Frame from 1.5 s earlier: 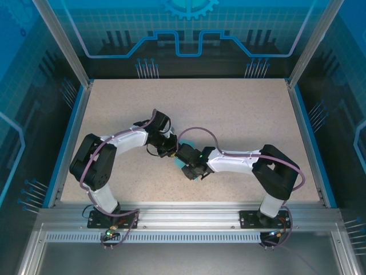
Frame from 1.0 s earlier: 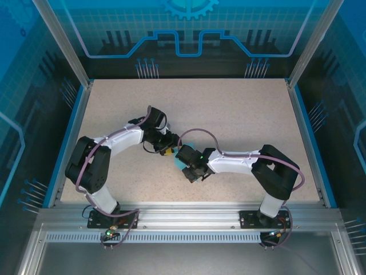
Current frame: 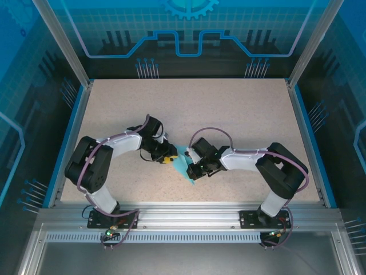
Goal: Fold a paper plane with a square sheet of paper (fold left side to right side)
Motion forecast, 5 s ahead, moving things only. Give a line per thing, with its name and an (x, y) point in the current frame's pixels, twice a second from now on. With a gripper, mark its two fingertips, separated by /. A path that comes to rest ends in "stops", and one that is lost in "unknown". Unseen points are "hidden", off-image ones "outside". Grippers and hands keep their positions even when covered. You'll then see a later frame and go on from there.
robot's left gripper: (173, 160)/(177, 157) (178, 161)/(183, 158) (179, 161)/(184, 158) (179, 161)/(184, 158) (179, 161)/(184, 158) (179, 161)/(184, 158) (179, 161)/(184, 158) (179, 162)/(184, 158) (177, 161)/(184, 157) (183, 154)/(185, 153) (185, 158)/(186, 157)
robot's right gripper: (189, 175)/(189, 175) (189, 175)/(189, 175) (188, 175)/(189, 174) (186, 168)/(192, 167) (187, 164)/(191, 164) (189, 165)/(190, 165) (191, 166)/(192, 166) stops

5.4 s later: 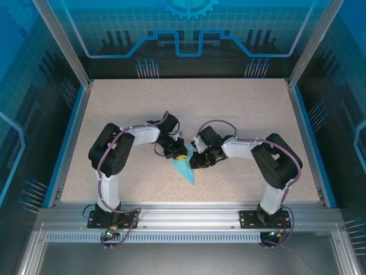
robot's right gripper: (191, 167)/(193, 167) (190, 161)/(192, 161) (185, 173)/(187, 173) (187, 175)/(188, 175) (188, 177)/(189, 177) (189, 178)/(190, 178) (192, 181)/(194, 181) (194, 183)/(196, 183) (200, 187)/(201, 187) (196, 176)/(197, 176) (194, 177)/(195, 177)

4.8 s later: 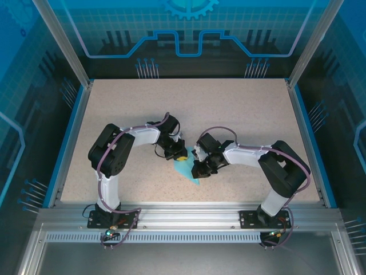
robot's left gripper: (185, 159)/(186, 159) (184, 156)/(186, 155) (189, 159)/(190, 159) (191, 165)/(191, 165) (190, 168)/(191, 167) (189, 167)/(189, 166) (183, 157)/(183, 157) (177, 150)/(177, 150) (172, 144)/(175, 143) (167, 149)/(173, 146) (176, 158)/(183, 154)
robot's right gripper: (194, 177)/(194, 177) (195, 178)/(195, 178) (195, 178)/(195, 178) (195, 178)/(195, 178) (196, 178)/(196, 178) (196, 178)/(196, 178) (196, 178)/(196, 178) (196, 178)/(196, 178) (195, 177)/(195, 177) (193, 164)/(199, 163) (193, 159)/(200, 158)

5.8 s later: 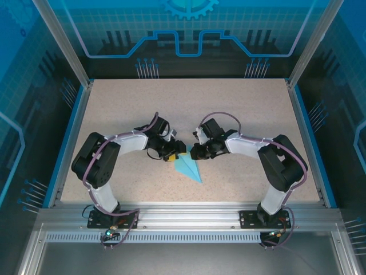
light blue folded paper: (186, 162) (186, 162) (186, 162) (194, 138) (197, 126) (199, 128) (199, 130) (200, 132) (202, 132) hidden (196, 144)
robot's left gripper: (178, 158)/(186, 154) (181, 157)/(189, 153) (187, 152)/(189, 151) (194, 131)/(194, 131) (197, 114)/(197, 114) (198, 115)/(198, 115) (198, 119)/(198, 119) (181, 122)/(190, 118) (153, 119)/(168, 116) (137, 119)/(155, 115) (137, 120)/(155, 116)
robot's right gripper: (192, 157)/(193, 157) (193, 157)/(195, 157) (197, 155)/(204, 155) (208, 149)/(219, 154) (208, 147)/(212, 153) (205, 140)/(207, 145) (205, 136)/(206, 139) (208, 140)/(209, 141) (206, 138)/(206, 138) (206, 139)/(206, 139) (199, 151)/(199, 151)

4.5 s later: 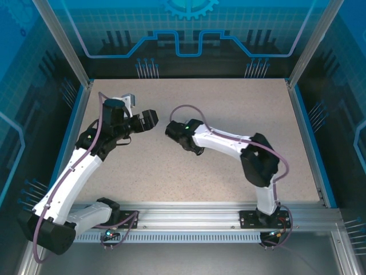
light blue folded paper: hidden (196, 144) (196, 152) (196, 154) (196, 153) (196, 153) (197, 154) (198, 155) stops
robot's left gripper: (137, 119)/(155, 115) (137, 121)/(155, 116) (142, 124)/(159, 120) (152, 130)/(167, 124) (171, 145)/(183, 138) (180, 150)/(191, 145) (189, 145)/(190, 145) (192, 146)/(192, 146) stops
robot's right gripper: (206, 139)/(206, 139) (199, 151)/(199, 151) (194, 164)/(198, 159) (194, 164)/(204, 156) (203, 149)/(222, 145) (212, 144)/(230, 144) (210, 146)/(226, 147) (207, 145)/(218, 147) (202, 143)/(209, 145) (201, 144)/(205, 146) (202, 144)/(205, 145)

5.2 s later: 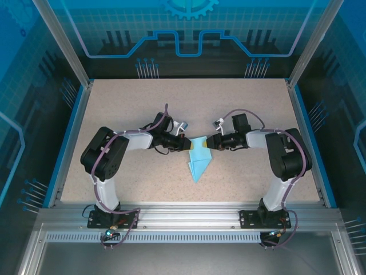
robot's left gripper: (192, 149)/(193, 148) (180, 140)/(190, 141) (190, 163)/(202, 172) (190, 167)/(203, 176) (190, 169)/(197, 174) (192, 173)/(194, 174) (192, 168)/(193, 169) (198, 167)/(198, 167) (198, 165)/(199, 165) (198, 163)/(198, 162) (196, 163)/(196, 162)
robot's right gripper: (203, 145)/(205, 146) (204, 146)/(204, 146) (200, 144)/(200, 144) (200, 147)/(200, 147) (201, 148)/(201, 148) (201, 148)/(201, 148) (205, 135)/(215, 139) (214, 150)/(226, 153) (212, 157)/(222, 161) (205, 153)/(213, 157) (201, 149)/(208, 153)

